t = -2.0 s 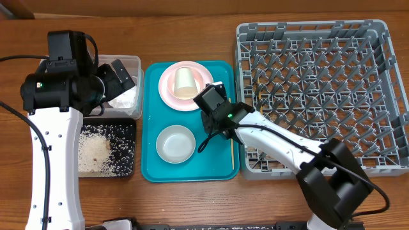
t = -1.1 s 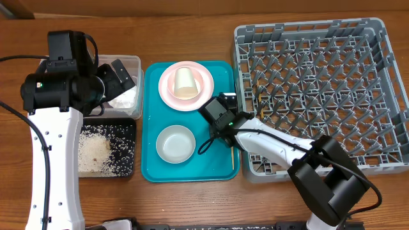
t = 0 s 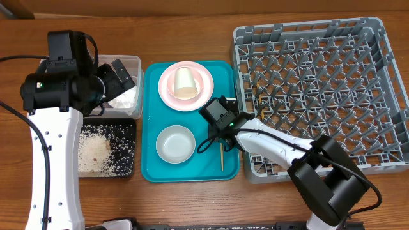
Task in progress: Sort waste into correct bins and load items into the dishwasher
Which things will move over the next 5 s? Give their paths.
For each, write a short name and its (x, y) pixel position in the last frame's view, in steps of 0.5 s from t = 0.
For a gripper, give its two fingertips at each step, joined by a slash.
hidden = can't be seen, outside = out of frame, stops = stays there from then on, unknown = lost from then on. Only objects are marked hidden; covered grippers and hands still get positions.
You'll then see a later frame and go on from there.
wooden chopstick: (221, 135) (220, 134) (254, 94) (271, 82) (262, 106) stops
grey bowl: (176, 144) (176, 144) (176, 144) (176, 144) (176, 144) (176, 144) (176, 144) (176, 144) (176, 144) (176, 144) (183, 138)
robot's right gripper: (220, 131)/(223, 131) (221, 129)/(221, 129) (242, 81)/(242, 81) (274, 79)/(275, 79) (257, 84)/(268, 82) (241, 94)/(251, 93) (239, 100)/(242, 99) (239, 97)/(241, 97) (232, 86)/(243, 87) (162, 143)/(172, 134) (160, 165)/(168, 155)

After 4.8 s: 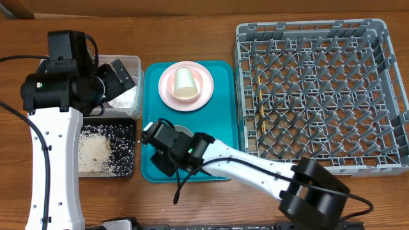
grey bowl: (176, 144) (194, 131) (212, 117) (230, 104) (261, 110) (258, 128) (262, 129) stops
robot's right gripper: (157, 162)/(166, 152) (165, 162)/(167, 160) (168, 160)/(168, 160) (227, 106)/(227, 106) (269, 104)/(269, 104) (266, 120)/(266, 120) (273, 122)/(273, 122) (274, 124)/(274, 124) (282, 119)/(284, 121) (283, 103)/(286, 105) (256, 128)/(256, 128)

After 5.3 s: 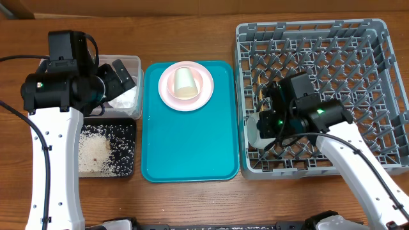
grey bowl: (262, 130) (267, 131) (270, 130) stops
white cup: (185, 83) (185, 83) (185, 83) (185, 83) (185, 83) (185, 83) (185, 83) (185, 83) (185, 86) (192, 101) (193, 104)
small pink bowl: (185, 84) (185, 84) (185, 84) (185, 84) (185, 84) (185, 84) (185, 84) (185, 84) (185, 88) (192, 103) (194, 105)
pale pink plate: (186, 86) (186, 86) (186, 86) (186, 86) (186, 86) (186, 86) (186, 86) (186, 86) (186, 89) (192, 104) (193, 107)
robot's right gripper: (257, 128)/(258, 128) (264, 127)/(264, 127) (274, 120)/(274, 120) (277, 117)/(279, 117) (223, 98)/(232, 97) (175, 107)/(187, 104) (171, 122)/(176, 115) (179, 116)/(184, 109) (180, 118)/(183, 114) (179, 138)/(183, 133) (186, 118)/(192, 119)

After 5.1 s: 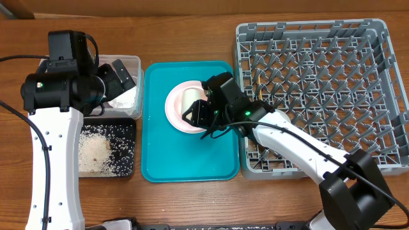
white cup: (193, 104) (193, 104) (193, 104) (193, 103) (193, 103) (192, 103) (192, 103) (192, 100) (186, 90) (247, 72) (245, 86)
robot's right gripper: (183, 118)/(190, 121) (182, 113)/(194, 121) (189, 105)/(201, 113) (186, 108)/(198, 115) (183, 101)/(199, 101) (189, 106)/(201, 109) (190, 109)/(195, 111) (190, 108)/(191, 108) (182, 97)/(182, 97) (249, 79)/(249, 79) (252, 91)/(252, 91)

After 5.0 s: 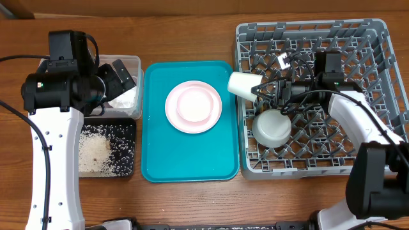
white cup: (245, 86) (244, 80) (245, 79) (249, 77) (252, 78) (254, 83) (256, 89) (259, 94) (258, 93) hidden hidden
robot's right gripper: (252, 91)/(252, 91) (251, 88)/(251, 88) (251, 89)/(251, 89) (252, 89)/(252, 89) (261, 92)/(261, 92) (271, 90)/(273, 90) (262, 73)/(263, 73) (258, 88)/(259, 87) (267, 90)/(270, 90) (247, 106)/(252, 105) (237, 111)/(244, 110)

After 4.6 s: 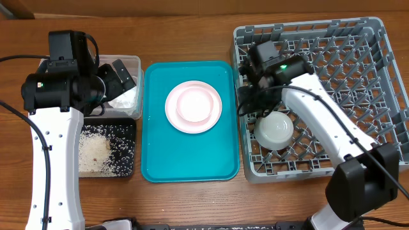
small pink bowl: (194, 105) (194, 105) (194, 105) (194, 105) (194, 105) (194, 105) hidden hidden hidden (246, 9) (249, 27)
robot's right gripper: (239, 109)/(245, 108) (239, 110)/(246, 109) (242, 115)/(244, 115) (241, 112)/(243, 112) (230, 80)/(237, 79) (186, 97)/(193, 93) (181, 108)/(187, 104) (177, 116)/(182, 112) (182, 114)/(182, 114) (201, 27)/(201, 27) (267, 26)/(267, 26)

